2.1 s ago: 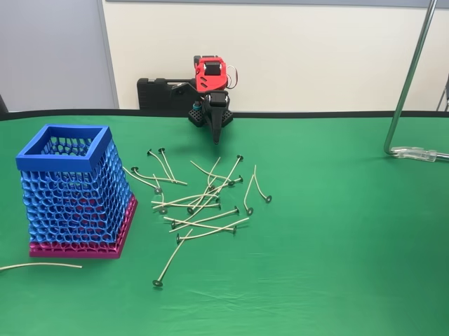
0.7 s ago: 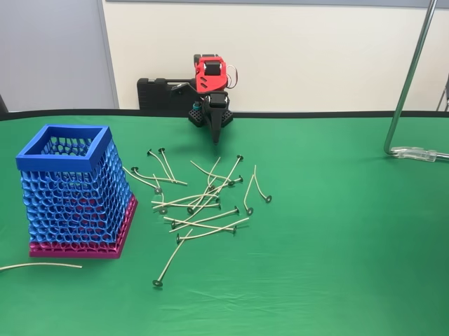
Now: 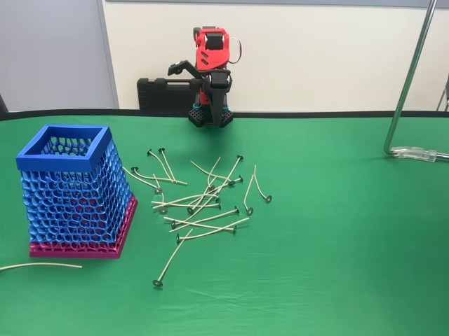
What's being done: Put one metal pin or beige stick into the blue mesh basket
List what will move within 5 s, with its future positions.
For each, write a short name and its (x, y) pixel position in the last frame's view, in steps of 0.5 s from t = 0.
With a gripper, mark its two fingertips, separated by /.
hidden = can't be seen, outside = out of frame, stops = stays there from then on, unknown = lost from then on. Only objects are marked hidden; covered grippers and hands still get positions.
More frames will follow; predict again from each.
gripper: (218, 127)/(218, 127) (217, 132)/(217, 132) (231, 139)/(231, 139) (229, 153)/(229, 153) (235, 164)/(235, 164) (240, 168)/(236, 169) (241, 172)/(234, 175) (243, 174)/(237, 177) (246, 176)/(239, 180) stops

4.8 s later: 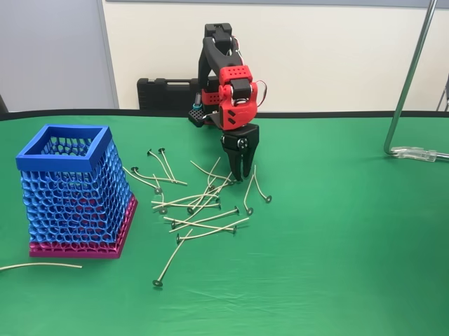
beige wick with metal tab: (213, 174) (214, 175) (215, 175) (214, 173) (226, 159) (238, 126) (219, 87) (191, 47) (151, 45) (108, 52) (71, 61)
beige wick with metal tab: (185, 199) (187, 197) (190, 193) (188, 192) (201, 185) (233, 163) (226, 168) (207, 180) (199, 185) (194, 188) (189, 191)
beige wick with metal tab: (209, 192) (212, 191) (218, 188) (215, 186) (217, 173) (233, 205) (236, 214) stops
beige wick with metal tab: (203, 195) (206, 194) (212, 193) (210, 190) (211, 197) stops
gripper: (245, 178)/(239, 181) (243, 178)/(237, 181) (243, 178)/(243, 178) (243, 176)/(243, 176) (246, 155)/(246, 155) (242, 134)/(242, 134) (233, 102)/(233, 102) (204, 70)/(204, 70) (185, 57)/(185, 57) (122, 63)/(122, 63) (90, 88)/(90, 88)

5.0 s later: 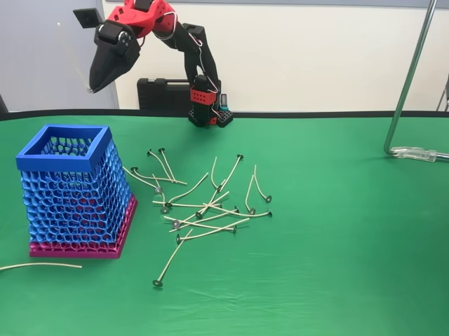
beige wick with metal tab: (71, 61) (72, 52) (67, 60) (59, 184) (53, 283) stops
gripper: (90, 88)/(90, 88) (80, 86)/(80, 86) (71, 93)/(71, 93) (56, 80)/(51, 59) (52, 76)/(47, 54) (121, 76)/(121, 76) (201, 97)/(201, 97) (208, 116)/(208, 116) (211, 133)/(211, 133) (210, 144)/(210, 144) (209, 144)/(209, 144)

